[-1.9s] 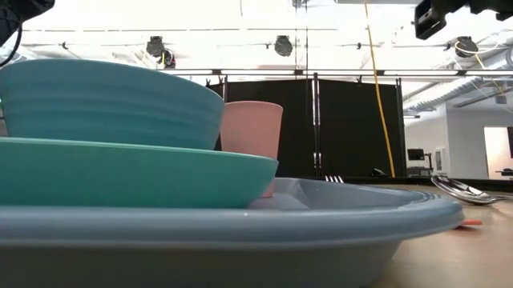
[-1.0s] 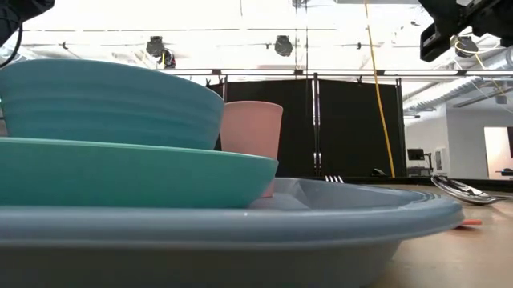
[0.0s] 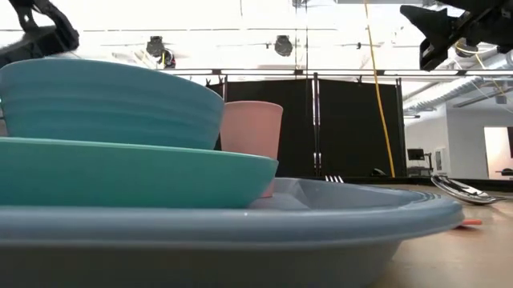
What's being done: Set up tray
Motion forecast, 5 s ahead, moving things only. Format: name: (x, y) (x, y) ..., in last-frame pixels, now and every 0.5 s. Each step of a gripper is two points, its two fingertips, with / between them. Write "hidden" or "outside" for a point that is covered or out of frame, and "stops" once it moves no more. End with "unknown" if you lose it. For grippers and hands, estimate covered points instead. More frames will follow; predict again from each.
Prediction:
right gripper: (400, 9)/(420, 0) (398, 10)/(418, 0) (398, 10)/(418, 0) (398, 10)/(418, 0) (398, 10)/(418, 0) (384, 7)/(399, 0) (359, 40)/(361, 22) (403, 85)/(399, 70) outside outside outside

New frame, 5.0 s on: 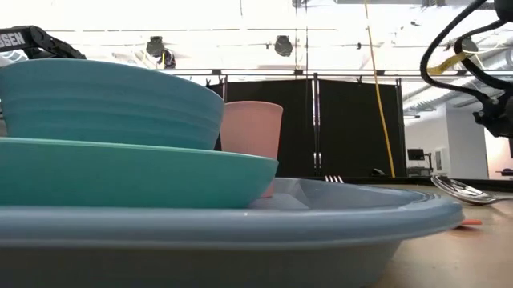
cream plastic knife: hidden hidden (491, 178) hidden hidden hidden hidden hidden hidden hidden (445, 96)
metal spoon: (470, 192) (470, 192) (470, 192) (470, 192) (470, 192) (470, 192) (470, 192) (470, 192) (466, 192) (460, 193) (455, 193)

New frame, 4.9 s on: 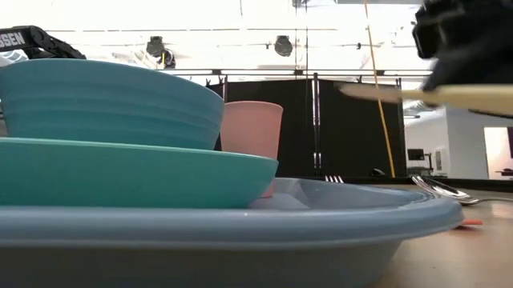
cream plastic knife: (445, 96) hidden hidden hidden hidden (11, 13) (10, 40) (4, 61) hidden hidden hidden
right gripper: (427, 104)/(422, 88) outside outside outside outside (6, 21)/(6, 5) (1, 40)/(0, 21) (0, 54)/(0, 34) (0, 70)/(0, 50) (0, 85)/(0, 66) (0, 100)/(0, 82)

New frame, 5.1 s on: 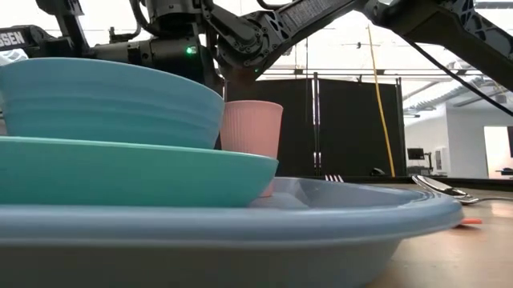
right gripper: (0, 106)/(0, 88) (5, 116)/(4, 98) (4, 113)/(2, 92) (2, 113)/(0, 85) (0, 110)/(0, 74) (0, 67)/(0, 39) outside outside outside outside outside

